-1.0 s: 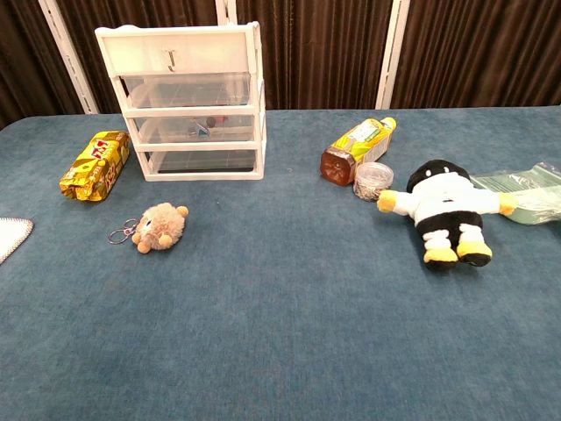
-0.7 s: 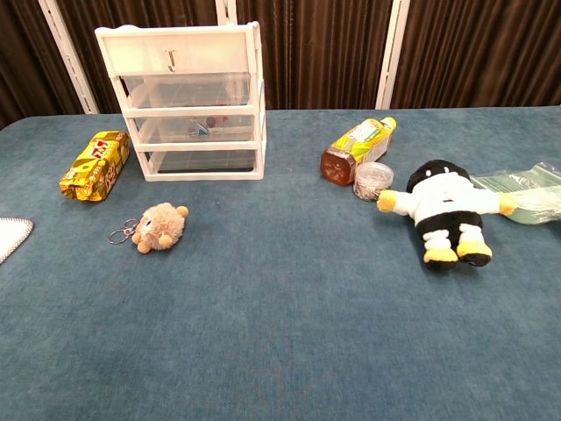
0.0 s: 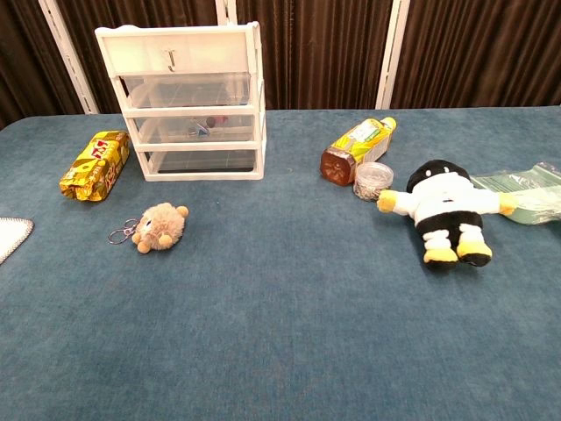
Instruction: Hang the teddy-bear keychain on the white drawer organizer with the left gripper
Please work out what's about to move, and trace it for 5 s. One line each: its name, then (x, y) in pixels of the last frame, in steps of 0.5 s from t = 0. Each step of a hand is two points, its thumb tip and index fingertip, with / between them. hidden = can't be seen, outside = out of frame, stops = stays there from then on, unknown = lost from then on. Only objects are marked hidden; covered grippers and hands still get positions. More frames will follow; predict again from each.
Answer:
tan fluffy teddy-bear keychain: (158, 228) (158, 228) (158, 228) (158, 228) (158, 228) (159, 226) (165, 217) (193, 155) (189, 125) (181, 117) (176, 117)
silver and black robot hand: outside outside (77, 226)/(82, 212) (109, 228)/(113, 216) (122, 233)/(125, 224) (131, 227)/(130, 220) (144, 188)/(145, 181) (180, 111)/(180, 104) (179, 78)/(178, 71) (167, 76)/(165, 69) (163, 79)/(161, 72)

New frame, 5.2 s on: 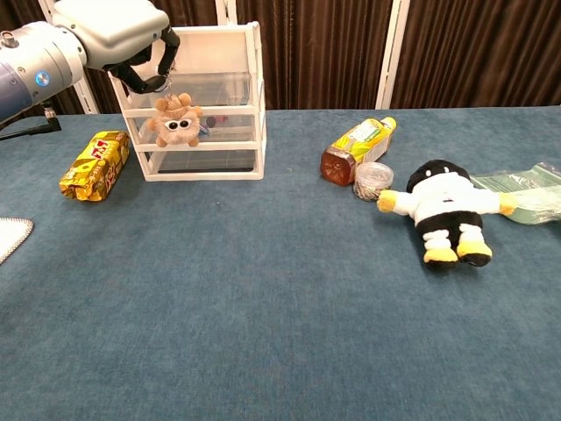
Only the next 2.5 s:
tan fluffy teddy-bear keychain: (175, 118) (183, 120) (181, 121) (180, 126) (181, 131) (181, 131)
silver and black robot hand: (164, 80)/(162, 73) (173, 80)/(171, 72) (172, 81)/(170, 74) (172, 80)/(179, 57) (173, 78)/(192, 36) (46, 101)/(60, 54)

